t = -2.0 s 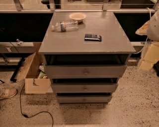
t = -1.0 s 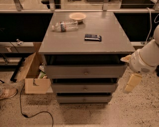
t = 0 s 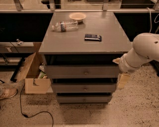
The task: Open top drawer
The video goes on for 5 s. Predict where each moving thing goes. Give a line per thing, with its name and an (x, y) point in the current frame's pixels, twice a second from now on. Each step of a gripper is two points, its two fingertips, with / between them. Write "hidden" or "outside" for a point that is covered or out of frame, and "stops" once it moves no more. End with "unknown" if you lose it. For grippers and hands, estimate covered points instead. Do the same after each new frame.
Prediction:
robot gripper: (113, 61)/(119, 89) (111, 61)/(118, 89) (107, 62)/(114, 89) (104, 61)/(112, 86) (102, 61)/(110, 84) (102, 62)/(106, 81) (102, 64)/(104, 75) (102, 65)/(104, 74) stops

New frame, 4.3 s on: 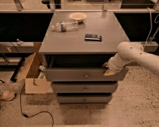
gray top drawer: (86, 69) (86, 69) (86, 69) (86, 70) (86, 70) (86, 70) (86, 71) (86, 73) (87, 75) (87, 76) (87, 76)
robot gripper: (102, 66)/(104, 75) (102, 66)/(104, 75) (102, 66)/(104, 75) (103, 65)/(109, 84) (104, 64)/(112, 87) (106, 65)/(113, 88) (108, 69)/(111, 84) (109, 74)/(110, 81) (110, 77)/(111, 84) (110, 79)/(113, 88) (111, 79)/(115, 93)

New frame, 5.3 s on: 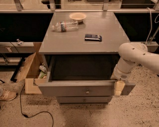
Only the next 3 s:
gray top drawer: (87, 77) (87, 77) (87, 78) (87, 82) stops
robot gripper: (111, 78)/(117, 96) (114, 78)/(120, 100) (119, 83)/(122, 99) (122, 91)/(124, 100) (123, 93)/(125, 102) (122, 88)/(128, 108) (122, 85)/(129, 112)

